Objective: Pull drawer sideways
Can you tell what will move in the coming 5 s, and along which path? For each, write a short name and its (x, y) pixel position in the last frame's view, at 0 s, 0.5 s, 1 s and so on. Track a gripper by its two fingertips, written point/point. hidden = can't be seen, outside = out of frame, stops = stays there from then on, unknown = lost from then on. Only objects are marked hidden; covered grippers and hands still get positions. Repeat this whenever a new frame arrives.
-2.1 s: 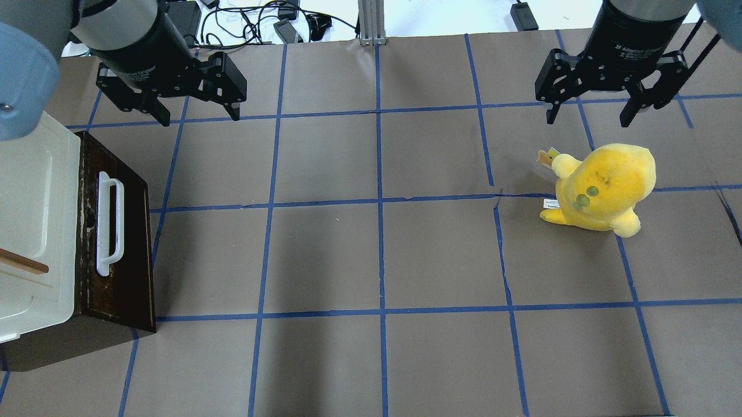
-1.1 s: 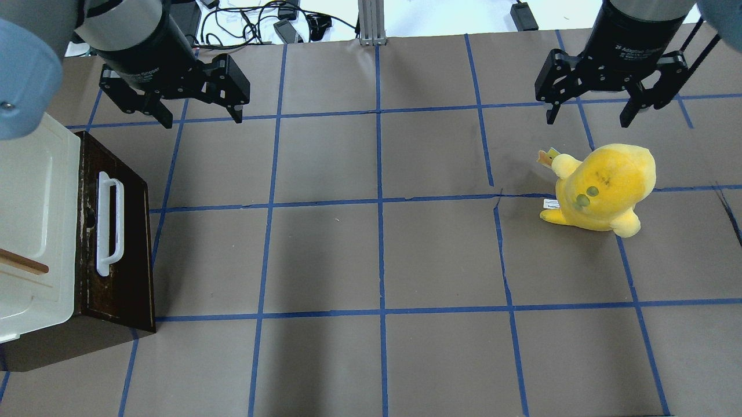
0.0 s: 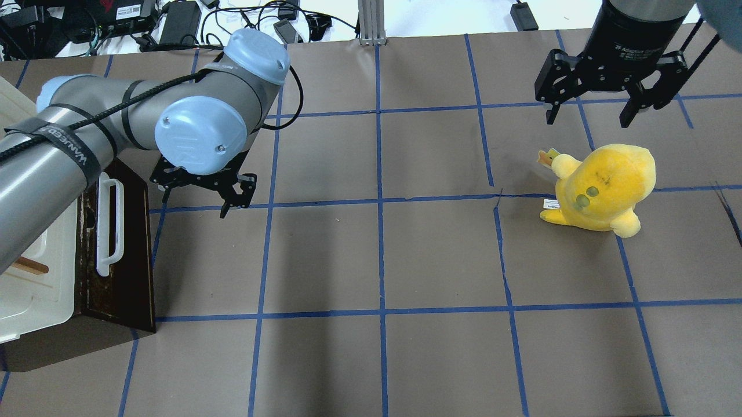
robot's left gripper: (170, 200)/(223, 212) (150, 211)/(199, 231) (147, 206)/(195, 227) (144, 202)/(192, 225) (138, 191)/(180, 219) (128, 200)/(165, 229) (113, 205)/(147, 235) (104, 209)/(135, 235) (106, 216)/(124, 231) stops

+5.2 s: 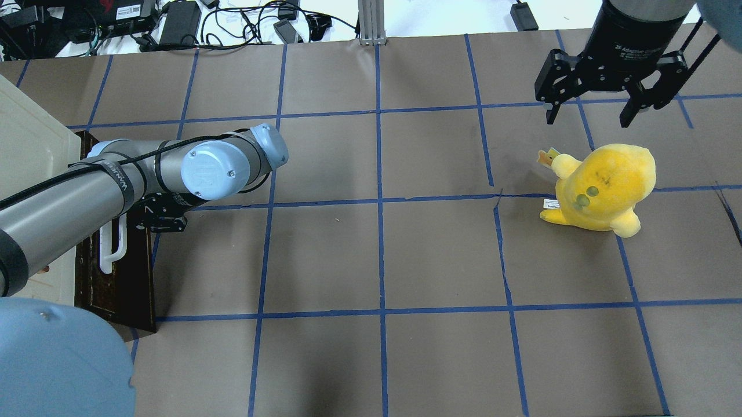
dark wooden drawer with white handle: (79, 234) (87, 232) (104, 228) (112, 227) (121, 225) (127, 224) (132, 222) stops
robot's left gripper: (115, 217)/(126, 226) (133, 213)/(143, 223) (145, 210)/(156, 220) (158, 209)/(168, 219) (168, 207)/(177, 216) (181, 206)/(190, 215) (177, 195)/(198, 211) (185, 175)/(238, 195) (184, 162)/(249, 166) (164, 141)/(230, 135) (155, 120)/(216, 113)

